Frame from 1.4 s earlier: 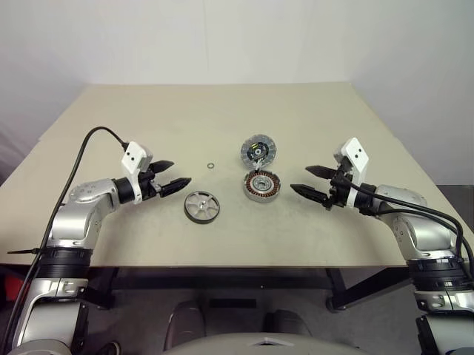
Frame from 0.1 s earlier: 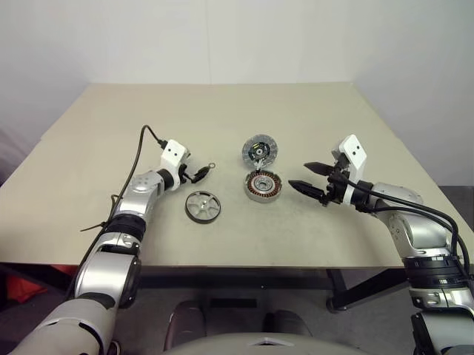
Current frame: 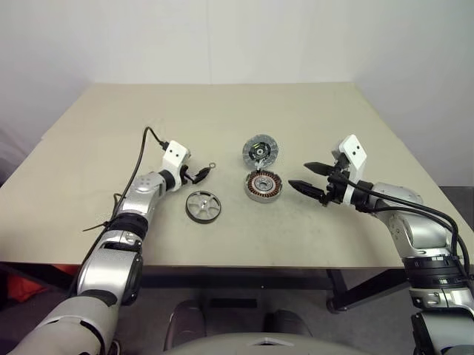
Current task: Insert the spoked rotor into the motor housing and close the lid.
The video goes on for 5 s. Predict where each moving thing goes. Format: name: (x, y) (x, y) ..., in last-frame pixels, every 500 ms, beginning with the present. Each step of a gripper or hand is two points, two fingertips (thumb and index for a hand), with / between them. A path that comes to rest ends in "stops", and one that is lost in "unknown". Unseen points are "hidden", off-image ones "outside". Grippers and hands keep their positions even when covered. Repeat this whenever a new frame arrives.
round motor lid: (260, 152) (263, 152) (267, 152) (270, 152) (266, 152) (264, 152) (265, 152) (263, 151) (259, 151) (266, 151) (269, 151)
left gripper: (210, 167)/(191, 155) (199, 168)/(180, 156) (188, 170)/(168, 158) (179, 172)/(159, 159) (183, 172)/(163, 160) (188, 174)/(168, 162) (191, 173)/(171, 162) (191, 175)/(171, 164) (193, 176)/(173, 165) (209, 161)/(189, 148) (228, 170)/(210, 155)
right gripper: (288, 181)/(304, 164) (297, 189)/(309, 178) (307, 197)/(315, 192) (306, 209)/(310, 209) (267, 199)/(277, 209) (246, 184)/(262, 184) (203, 185)/(219, 168) (190, 170)/(206, 155) (195, 167)/(213, 155) (216, 138)/(235, 123) (280, 100)/(305, 87)
human hand: outside outside outside outside outside (468, 168)/(458, 171) (434, 146)/(424, 150) (424, 147)/(412, 150) (416, 143)/(406, 147) (429, 143)/(420, 147) outside

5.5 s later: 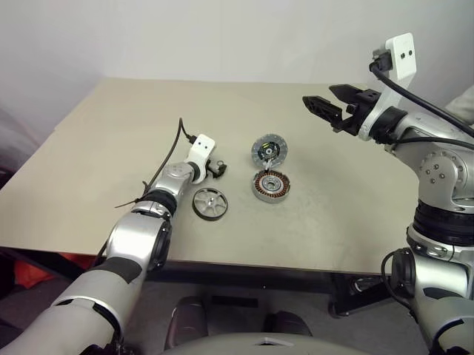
small metal washer: (220, 163) (220, 163) hidden (219, 163) (219, 163) (220, 163) (212, 160) (243, 157) (267, 171) (280, 175) (271, 180)
left gripper: (227, 165)/(209, 153) (230, 166)/(213, 155) (230, 166)/(215, 155) (227, 164)/(214, 157) (225, 164)/(214, 159) (222, 164)/(218, 162) (213, 160)/(211, 158) (244, 157)/(243, 154) (267, 172)/(267, 169) (279, 177)/(279, 174) (270, 181)/(270, 178)
right gripper: (302, 98)/(328, 87) (304, 96)/(330, 87) (306, 94)/(333, 85) (309, 92)/(336, 84) (310, 92)/(336, 84) (311, 89)/(337, 82) (311, 88)/(338, 80) (315, 108)/(341, 101) (319, 115)/(346, 108) (326, 113)/(354, 107) (325, 112)/(353, 106)
human hand: outside outside outside outside outside outside outside (440, 142)/(430, 144) (435, 143)/(426, 146) (463, 158)/(450, 157) outside

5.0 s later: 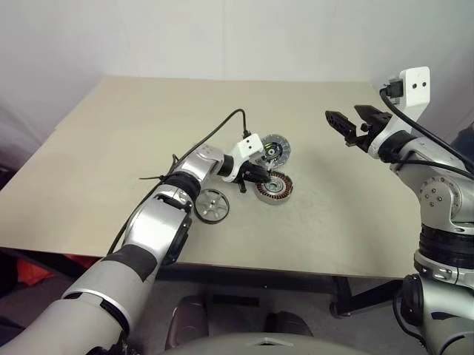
spoked rotor: (212, 206) (211, 206) (211, 206) (211, 206) (211, 206) (209, 206) (209, 206) (206, 207) (197, 206) (193, 205) (196, 203)
motor housing with copper coils: (273, 188) (273, 188) (273, 188) (273, 188) (273, 188) (270, 187) (269, 187) (266, 187) stops
round motor lid: (273, 152) (272, 152) (270, 152) (270, 152) (270, 152) (268, 152) (268, 152) (264, 151) stops
left gripper: (270, 181)/(270, 178) (274, 184)/(274, 181) (276, 187)/(272, 177) (276, 170)/(269, 159) (229, 165)/(221, 156) (201, 171)/(192, 163) (196, 175)/(186, 167) (190, 176)/(181, 168) (189, 174)/(179, 167) (189, 173)/(178, 166) (189, 170)/(178, 163)
right gripper: (325, 112)/(353, 106) (325, 115)/(353, 110) (324, 116)/(353, 112) (317, 126)/(344, 119) (305, 184)/(318, 177) (292, 213)/(295, 210) (263, 205)/(265, 204) (237, 210)/(239, 209) (210, 210)/(214, 212) (193, 198)/(198, 202) (213, 189)/(217, 192)

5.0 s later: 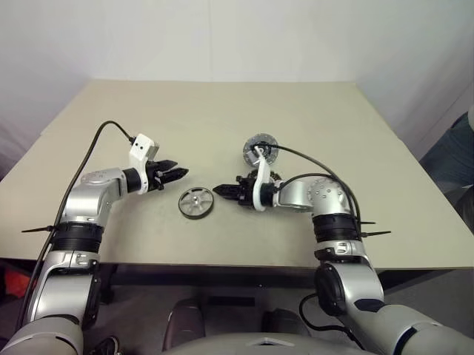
spoked rotor: (196, 203) (199, 205) (196, 205) (193, 202) (194, 194) (238, 161) (255, 171) (263, 178) (263, 180) (264, 179) (268, 178)
left gripper: (189, 170)/(178, 163) (194, 169)/(183, 163) (187, 173)/(176, 166) (185, 173)/(174, 166) (186, 172)/(175, 164) (190, 173)/(179, 166) (195, 172)/(184, 165) stops
right gripper: (213, 189)/(217, 192) (233, 197)/(237, 199) (215, 208)/(218, 211) (204, 205)/(207, 208) (206, 195)/(209, 197) (251, 164)/(253, 166) (266, 174)/(268, 177) (274, 182)/(275, 184) (273, 185)/(274, 187) (272, 181)/(273, 184) (276, 180)/(277, 183)

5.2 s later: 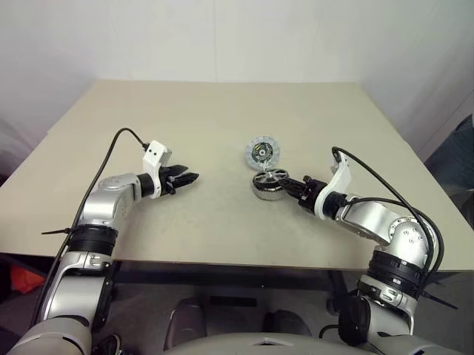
round motor lid: (262, 153) (267, 152) (268, 153) (268, 153) (267, 153) (266, 153) (264, 152) (264, 152) (256, 151) (263, 147) (272, 152)
left gripper: (199, 175)/(188, 167) (199, 175)/(188, 167) (201, 173)/(190, 166) (203, 172)/(193, 166) (205, 174)/(195, 167) (211, 172)/(200, 164) (223, 167)/(212, 159) (218, 170)/(207, 163) stops
right gripper: (278, 180)/(280, 183) (295, 189)/(300, 189) (274, 182)/(283, 180) (254, 180)/(263, 176) (268, 172)/(275, 168) (283, 163)/(286, 153) (293, 203)/(287, 185) (299, 203)/(283, 186) (290, 202)/(273, 185) (282, 199)/(269, 179) (273, 197)/(265, 176)

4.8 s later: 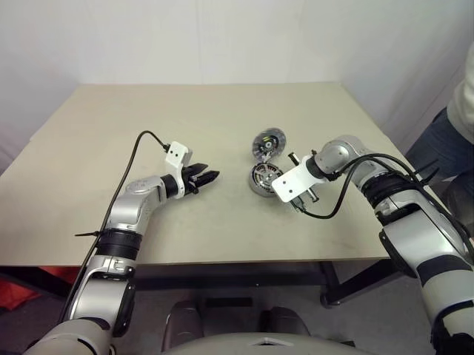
spoked rotor: (266, 177) (262, 179) (258, 182) (241, 183) (236, 192) (240, 192) (237, 191) (236, 191) hidden hidden hidden
motor housing with copper coils: (266, 180) (261, 182) (255, 183) (239, 186) (235, 195) stops
round motor lid: (269, 144) (277, 164) (284, 184) (275, 183) (260, 171) (268, 171) (265, 170) (245, 171) (237, 190) stops
left gripper: (220, 172)/(208, 165) (217, 172)/(205, 166) (213, 172)/(201, 167) (209, 174)/(197, 169) (208, 173)/(196, 168) (216, 169)/(204, 164) (218, 176)/(207, 169) (213, 177)/(202, 169) (206, 173)/(196, 166) (204, 168)/(193, 160) (209, 166)/(198, 159)
right gripper: (278, 198)/(267, 175) (265, 195)/(261, 177) (252, 191)/(255, 178) (230, 190)/(236, 179) (217, 175)/(223, 169) (258, 113)/(273, 102) (273, 150)/(281, 145) (248, 169)/(255, 165) (226, 189)/(233, 184) (231, 189)/(237, 186) (227, 176)/(234, 170)

